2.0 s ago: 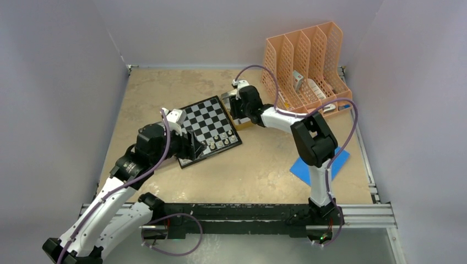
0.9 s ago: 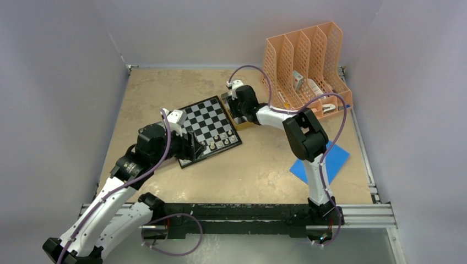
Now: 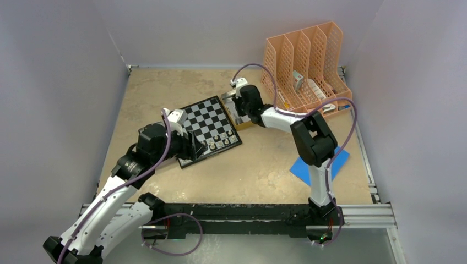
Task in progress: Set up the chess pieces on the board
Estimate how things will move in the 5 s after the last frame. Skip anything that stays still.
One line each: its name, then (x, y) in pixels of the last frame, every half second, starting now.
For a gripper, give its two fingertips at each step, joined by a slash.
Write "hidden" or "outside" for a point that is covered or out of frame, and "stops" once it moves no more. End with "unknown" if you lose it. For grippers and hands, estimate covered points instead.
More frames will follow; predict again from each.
robot's left gripper: (195, 143)/(207, 147) (208, 142)/(217, 143) (218, 119)/(225, 119) (224, 114)/(228, 113) (225, 113)/(227, 112) (218, 116)/(220, 116) (214, 130)/(217, 131) (206, 146)/(208, 146) stops
robot's right gripper: (236, 108)/(239, 106) (236, 107)/(239, 105) (230, 117)/(232, 114) (229, 120)/(231, 117) (229, 120)/(231, 117) (225, 123)/(238, 109) (232, 118)/(249, 111) (238, 114)/(256, 109) stops

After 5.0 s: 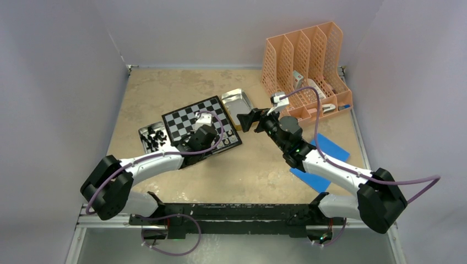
robot's left gripper: (204, 144)/(206, 144) (203, 144)/(207, 144) (204, 146)/(207, 146) (205, 147)/(208, 147) (205, 143)/(214, 144) (208, 134)/(222, 137) (194, 141)/(207, 146) (193, 143)/(206, 148) stops
robot's right gripper: (238, 114)/(256, 110) (238, 115)/(256, 111) (237, 116)/(255, 111) (237, 117)/(255, 112) (235, 119)/(253, 114) (235, 109)/(247, 107) (233, 113)/(242, 109) (236, 120)/(249, 115) (239, 115)/(241, 114) (240, 104)/(240, 104) (233, 109)/(239, 106)

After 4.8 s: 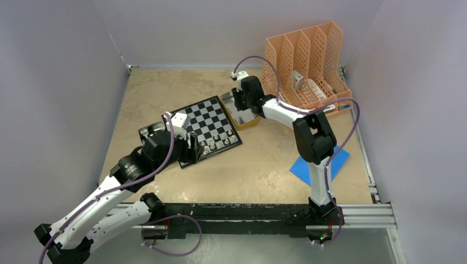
robot's left gripper: (190, 144)/(203, 148) (188, 143)/(202, 147) (188, 143)/(202, 147) (187, 142)/(201, 146) (186, 141)/(200, 144) (186, 141)/(200, 144) (187, 140)/(201, 144) (187, 141)/(201, 144) (187, 140)/(201, 144) (187, 141)/(201, 144) (179, 135)/(196, 138)
robot's right gripper: (235, 105)/(239, 103) (231, 112)/(238, 108) (240, 107)/(241, 107) (230, 97)/(236, 94) (230, 100)/(234, 98) (230, 104)/(233, 101) (227, 105)/(231, 103) (231, 106)/(233, 104) (230, 105)/(234, 103) (232, 102)/(233, 102) (233, 90)/(234, 89)

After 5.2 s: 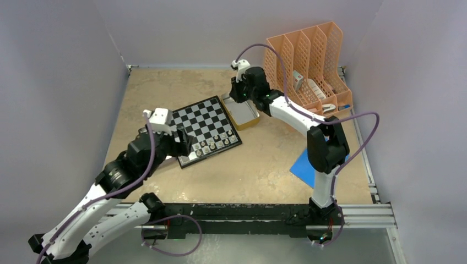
robot's left gripper: (174, 133)/(192, 136) (157, 130)/(174, 134) (146, 133)/(163, 137) (146, 133)/(163, 137) (145, 133)/(163, 137) (145, 133)/(163, 137) (145, 133)/(162, 136) (144, 133)/(161, 136) (144, 133)/(161, 136) (144, 133)/(161, 137) (168, 138)/(185, 142)
robot's right gripper: (230, 94)/(231, 94) (201, 126)/(202, 125) (186, 146)/(187, 145) (182, 152)/(183, 151) (181, 153)/(182, 152) (182, 154)/(183, 153) (180, 154)/(182, 153) (181, 155)/(182, 153) (181, 157)/(185, 154) (179, 157)/(187, 151) (190, 134)/(199, 128)

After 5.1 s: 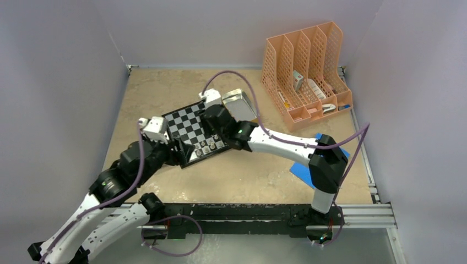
robot's left gripper: (177, 141)/(194, 145) (187, 146)/(203, 145) (187, 152)/(201, 148) (186, 149)/(201, 145) (185, 150)/(200, 147) (183, 150)/(198, 146) (182, 149)/(198, 146) (180, 150)/(196, 146) stops
robot's right gripper: (204, 122)/(213, 118) (229, 90)/(238, 89) (229, 103)/(235, 102) (232, 91)/(237, 91) (233, 97)/(237, 99) (232, 102)/(236, 106) (232, 104)/(236, 107) (228, 102)/(231, 106) (229, 105)/(233, 109) (230, 107)/(233, 110) (229, 110)/(231, 112)

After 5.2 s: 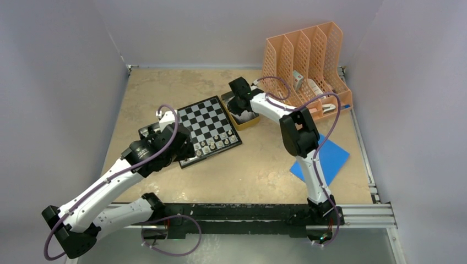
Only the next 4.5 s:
robot's left gripper: (176, 151)/(192, 148) (172, 152)/(189, 149) (173, 148)/(191, 148) (173, 148)/(188, 152) (171, 142)/(187, 147) (162, 134)/(178, 137) (162, 135)/(177, 137) (155, 136)/(169, 137) stops
robot's right gripper: (230, 110)/(230, 110) (231, 108)/(232, 109) (235, 95)/(236, 96) (223, 105)/(224, 105) (203, 131)/(203, 131) (186, 147)/(187, 147) (188, 149)/(189, 149) (192, 153)/(193, 152) stops

